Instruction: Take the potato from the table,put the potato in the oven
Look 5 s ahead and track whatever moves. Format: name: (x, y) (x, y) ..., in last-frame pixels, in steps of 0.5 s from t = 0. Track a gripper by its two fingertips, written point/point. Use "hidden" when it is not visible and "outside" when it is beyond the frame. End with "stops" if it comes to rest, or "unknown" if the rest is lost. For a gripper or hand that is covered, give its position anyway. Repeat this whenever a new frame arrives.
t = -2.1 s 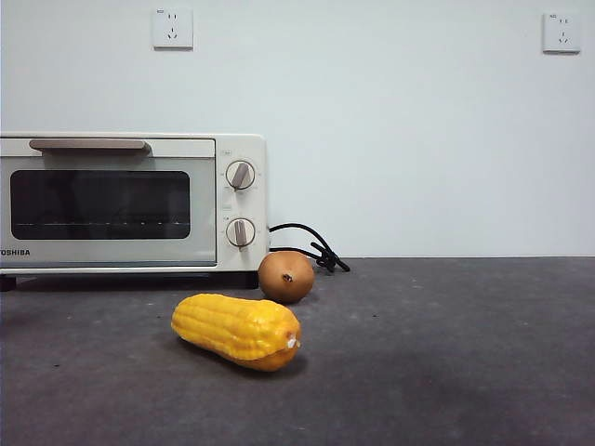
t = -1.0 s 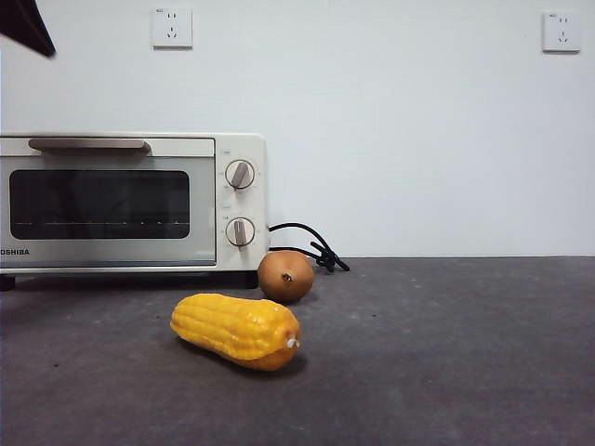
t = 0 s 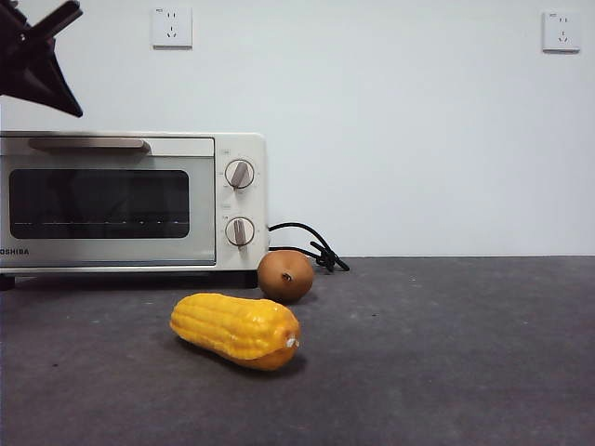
toaster oven door: (107, 202) (107, 202) (107, 202) (106, 202) (105, 205) (103, 215) (100, 240) (96, 271) (96, 278) stops
left gripper: (78, 117)/(83, 113) (81, 137)/(85, 134) (71, 139)/(77, 136) (63, 143)/(68, 141) (63, 155)/(68, 153) (60, 183)/(66, 182) (31, 225)/(38, 223) (28, 233)/(35, 231) (52, 215)/(59, 213) outside outside
right gripper: outside outside outside outside outside outside outside outside outside (416, 26)/(421, 30) (268, 136)/(335, 156)

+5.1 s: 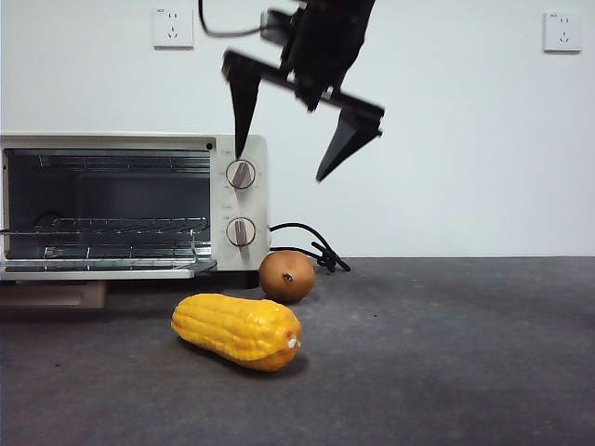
brown potato: (285, 276) (285, 276) (285, 276) (288, 258) (273, 194) (180, 104) (114, 112) (123, 174) (137, 202) (148, 201) (138, 205)
right gripper: (238, 158)/(318, 181) (241, 235)/(319, 244) (244, 265)/(321, 273) (255, 257)/(321, 262) (246, 195)/(299, 205) (148, 100)/(206, 127) (80, 107)/(141, 136) (91, 174)/(149, 193) (108, 205)/(163, 219) (120, 204)/(172, 218) (103, 198)/(181, 222)

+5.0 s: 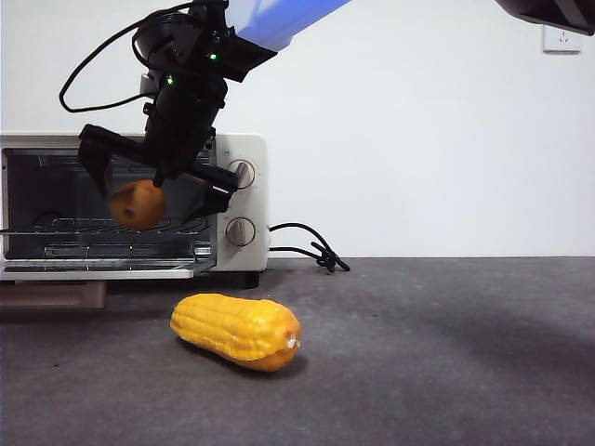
brown potato: (138, 204) (140, 206) (140, 206) (140, 206) (140, 206) (140, 206) (140, 206) (140, 206) (141, 204) (144, 198) (146, 194)
toaster oven door: (96, 278) (96, 278) (96, 278) (96, 278) (96, 278) (96, 278) (96, 278) (96, 278) (96, 272) (99, 251) (102, 236)
right gripper: (104, 198)/(182, 222) (96, 151)/(192, 166) (125, 56)/(234, 57) outside outside outside outside outside outside outside outside

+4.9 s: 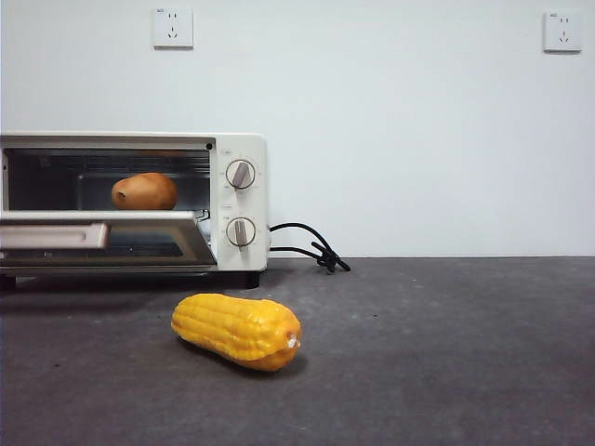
brown potato: (145, 194) (148, 191) (150, 192) (155, 196) (157, 201) stops
toaster oven door: (101, 239) (102, 223) (104, 213) (106, 203) stops
left gripper: outside outside outside outside (20, 163)/(24, 160) (32, 165)/(36, 162) outside outside outside outside outside

